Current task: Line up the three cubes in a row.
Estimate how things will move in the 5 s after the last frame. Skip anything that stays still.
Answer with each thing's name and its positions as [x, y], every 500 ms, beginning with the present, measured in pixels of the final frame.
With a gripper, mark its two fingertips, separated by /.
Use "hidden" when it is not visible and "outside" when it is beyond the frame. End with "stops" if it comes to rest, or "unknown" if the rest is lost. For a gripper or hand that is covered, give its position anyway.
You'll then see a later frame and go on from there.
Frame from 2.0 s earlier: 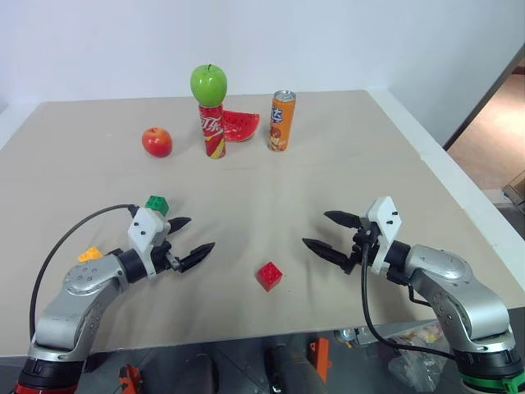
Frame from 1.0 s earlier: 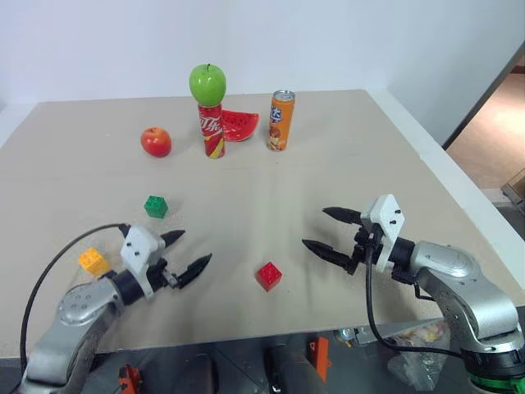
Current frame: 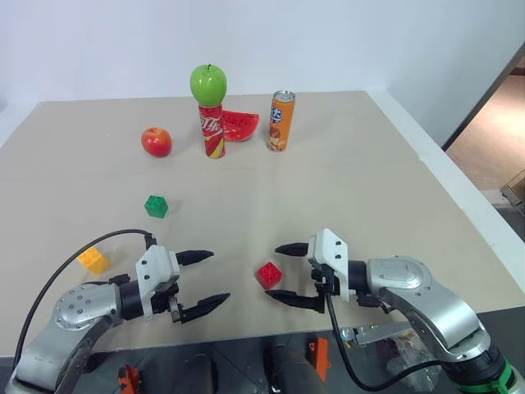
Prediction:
red cube: [269, 276] [269, 276] [267, 270] [263, 256] [259, 242] [263, 241] [269, 239] [273, 236] stops
left gripper: [214, 254]/[231, 293] [214, 256]/[230, 295] [211, 258]/[228, 297] [209, 255]/[227, 293] [206, 253]/[226, 290] [206, 250]/[226, 288] [207, 248]/[227, 285] [208, 249]/[227, 285] [196, 243]/[219, 275] [168, 228]/[198, 251] [140, 214]/[178, 227]
right gripper: [274, 250]/[265, 291] [270, 252]/[262, 292] [267, 251]/[259, 288] [263, 242]/[253, 270] [260, 233]/[247, 252] [265, 233]/[252, 250] [272, 230]/[256, 246] [277, 227]/[260, 242] [271, 227]/[256, 247] [257, 226]/[247, 258] [242, 224]/[239, 269]

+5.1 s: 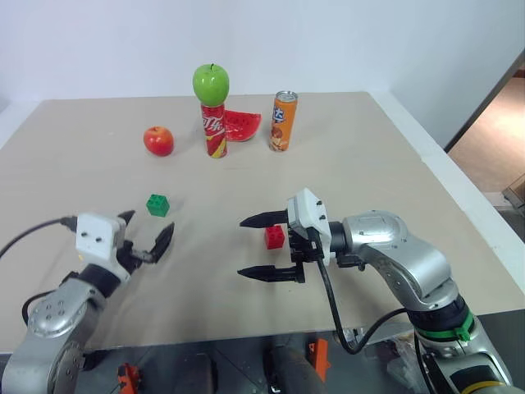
green cube: [157, 206] [156, 206] [155, 205] [158, 204] [183, 214] [225, 240] [234, 242] stops
left gripper: [135, 211]/[174, 222] [131, 198]/[167, 205] [139, 202]/[170, 204] [147, 203]/[171, 204] [178, 210]/[193, 217] [230, 230]/[234, 248] [238, 232]/[243, 251] [239, 234]/[244, 253] [214, 215]/[226, 239] [189, 196]/[207, 226] [91, 203]/[133, 212]
right gripper: [240, 224]/[237, 272] [239, 217]/[235, 263] [242, 211]/[235, 256] [245, 208]/[238, 252] [253, 208]/[246, 251] [271, 213]/[262, 253] [286, 220]/[277, 257] [287, 220]/[277, 256] [279, 210]/[270, 249] [272, 200]/[262, 241] [262, 208]/[259, 249]

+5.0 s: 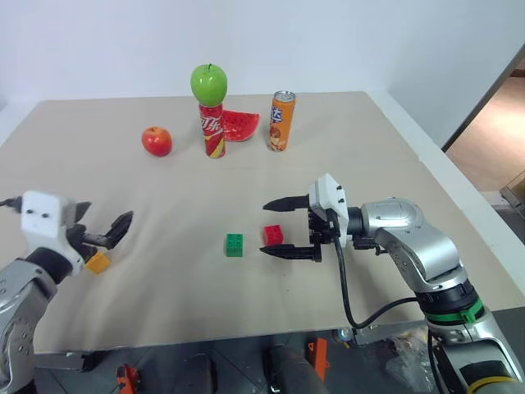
yellow cube: [94, 260] [94, 260] [94, 260] [95, 260] [95, 256] [111, 250] [152, 250] [193, 250] [199, 249] [194, 248] [192, 248]
left gripper: [91, 203]/[133, 212] [54, 236]/[101, 229] [61, 246]/[99, 238] [73, 252]/[106, 244] [82, 255]/[109, 248] [102, 251]/[122, 249] [146, 248]/[159, 255] [191, 244]/[196, 261] [197, 242]/[201, 261] [193, 240]/[196, 259] [190, 239]/[194, 258]
right gripper: [262, 208]/[259, 249] [258, 207]/[258, 248] [258, 212]/[257, 253] [249, 214]/[253, 260] [248, 211]/[251, 255] [252, 210]/[253, 253] [258, 209]/[258, 253] [264, 209]/[262, 252] [267, 208]/[265, 251] stops

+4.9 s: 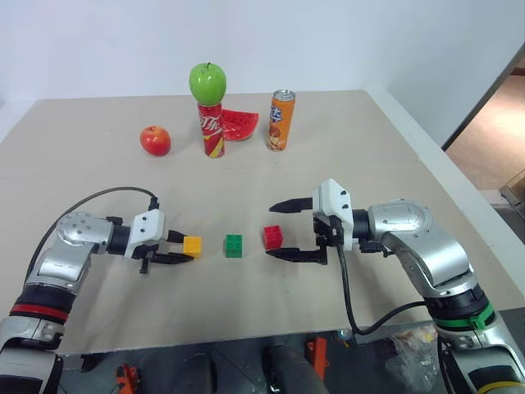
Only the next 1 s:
left gripper: [190, 239]/[194, 258] [191, 241]/[195, 261] [193, 240]/[194, 268]

